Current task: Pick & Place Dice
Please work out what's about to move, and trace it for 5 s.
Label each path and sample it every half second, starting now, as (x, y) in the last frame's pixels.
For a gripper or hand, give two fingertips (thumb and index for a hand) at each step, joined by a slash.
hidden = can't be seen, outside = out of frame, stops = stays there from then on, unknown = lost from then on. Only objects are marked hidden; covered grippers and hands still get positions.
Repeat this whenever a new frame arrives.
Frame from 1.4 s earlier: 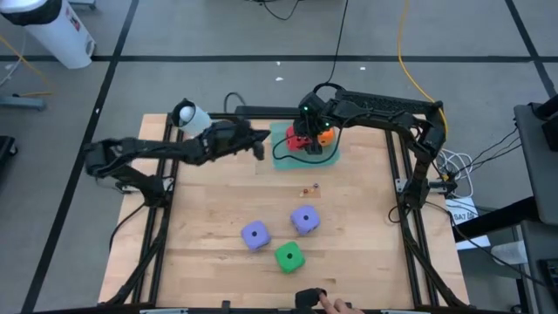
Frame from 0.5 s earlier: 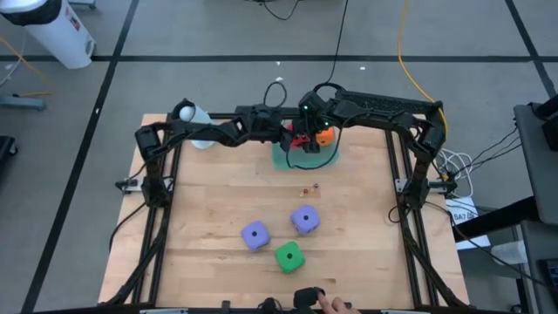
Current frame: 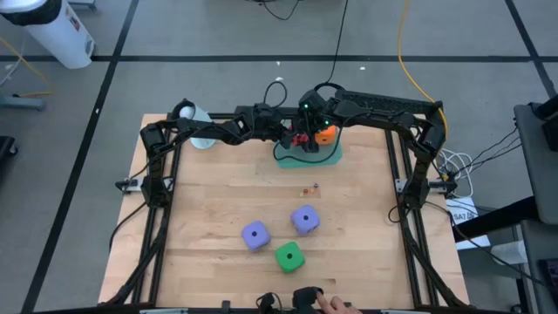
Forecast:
hand on the right: (315, 311)/(317, 293) (322, 312)/(325, 295) (329, 312)/(333, 297) outside outside outside outside outside (364, 312)/(370, 304) outside outside
robot's left gripper: (296, 132)/(296, 133) (299, 131)/(300, 132) (294, 129)/(294, 129) (270, 138)/(270, 138) (274, 149)/(274, 149) (284, 149)/(284, 149) (287, 152)/(287, 152) (288, 155)/(288, 155) (283, 144)/(283, 145) (284, 136)/(284, 136) (287, 136)/(287, 136)
robot's right gripper: (295, 145)/(293, 124) (300, 149)/(296, 129) (297, 137)/(297, 116) (306, 139)/(306, 123) (310, 152)/(310, 151) (307, 153)/(307, 153) (304, 150)/(304, 150) (301, 135)/(301, 135) (315, 122)/(315, 122) (337, 113)/(337, 113) (346, 119)/(346, 119)

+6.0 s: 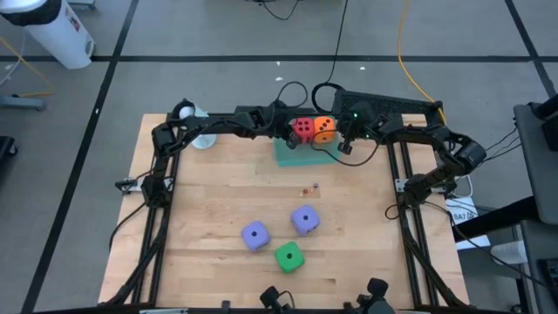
robot's left gripper: (294, 129)/(294, 129) (283, 123)/(283, 123) (259, 158)/(259, 158) (257, 178)/(257, 179) (258, 179)/(258, 180) (258, 179)/(258, 180) (258, 180)/(258, 181) (258, 180)/(258, 181) (258, 180)/(258, 181) (253, 179)/(253, 180) (247, 183)/(247, 184)
robot's right gripper: (338, 129)/(338, 129) (343, 123)/(343, 123) (332, 146)/(332, 146) (329, 162)/(330, 152) (330, 160)/(331, 151) (329, 162)/(329, 161) (331, 170)/(331, 169) (332, 171)/(332, 171) (331, 169)/(331, 164) (323, 159)/(323, 154) (335, 160)/(335, 159)

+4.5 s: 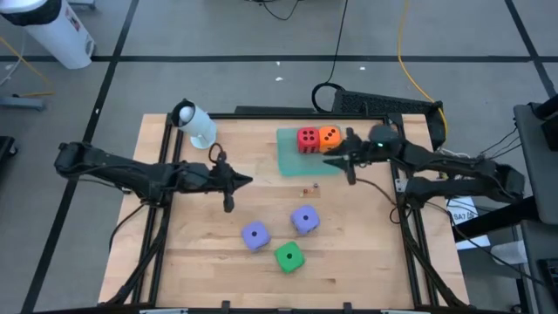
robot's left gripper: (253, 179)/(253, 180) (247, 183)/(247, 184) (246, 187)/(247, 188) (246, 218)/(246, 219) (264, 224)/(259, 234) (270, 221)/(257, 243) (269, 228)/(251, 247) stops
robot's right gripper: (323, 159)/(323, 154) (335, 160)/(335, 159) (340, 152)/(340, 152) stops

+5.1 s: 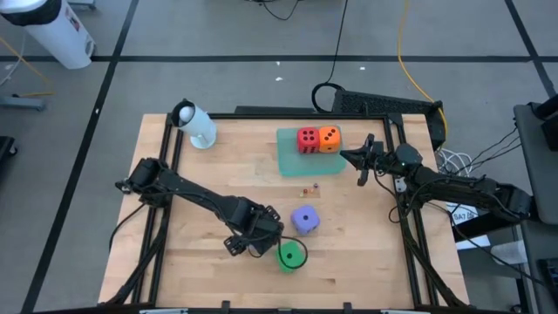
large purple die: (256, 237) (257, 236) (257, 236) (258, 234) (258, 232) (262, 218) (272, 185) (282, 153) (286, 140) stops
robot's left gripper: (266, 227)/(247, 243) (263, 227)/(245, 244) (262, 226)/(244, 243) (261, 226)/(245, 243) (263, 226)/(247, 244) (272, 206)/(260, 226) (290, 141)/(292, 164) (286, 127)/(289, 147) (287, 129)/(289, 148) stops

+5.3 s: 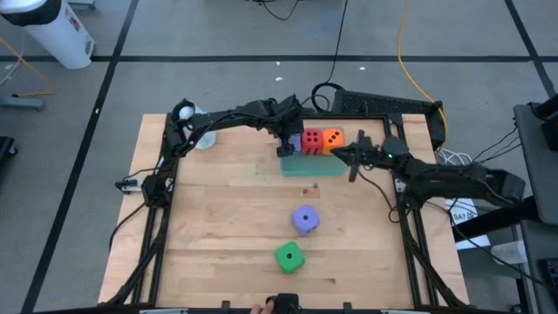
hand on the left: (276, 312)/(272, 301) (277, 312)/(274, 302) (280, 312)/(277, 304) (283, 312)/(281, 306) (286, 312)/(283, 308) outside outside outside outside outside outside
robot's left gripper: (291, 129)/(293, 148) (292, 130)/(293, 150) (293, 134)/(294, 153) (297, 136)/(295, 156) (299, 135)/(297, 154) (287, 124)/(287, 145) (290, 139)/(290, 144) (289, 140)/(289, 141) (287, 139)/(287, 139) (289, 136)/(289, 136) (269, 150)/(269, 150)
robot's right gripper: (331, 149)/(331, 149) (304, 143)/(304, 143) (295, 143)/(295, 143) (295, 146)/(295, 146) (295, 147)/(295, 147) (293, 141)/(293, 141) (319, 140)/(319, 140) (325, 149)/(325, 149) (324, 154)/(324, 154) (322, 157)/(322, 157) (330, 173)/(330, 173)

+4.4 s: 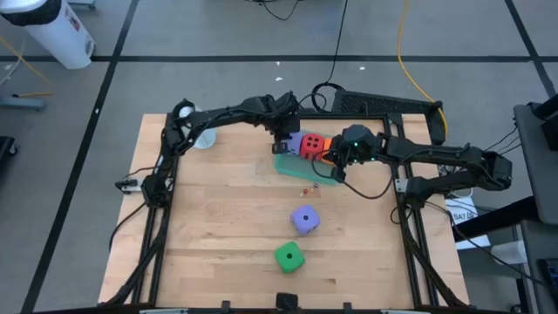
robot's left gripper: (288, 138)/(288, 139) (272, 144)/(272, 144) (265, 150)/(265, 151) (270, 157)/(270, 157) (280, 170)/(280, 170) (272, 166)/(273, 166) (233, 164)/(233, 164) (227, 172)/(227, 172) stops
robot's right gripper: (322, 157)/(322, 157) (327, 168)/(327, 168) (330, 173)/(330, 173) (331, 186)/(331, 186) (334, 175)/(334, 175) (332, 172)/(332, 172) (330, 175)/(330, 175) (326, 171)/(326, 171) (320, 177)/(320, 177) (302, 211)/(299, 196) (307, 230)/(299, 206)

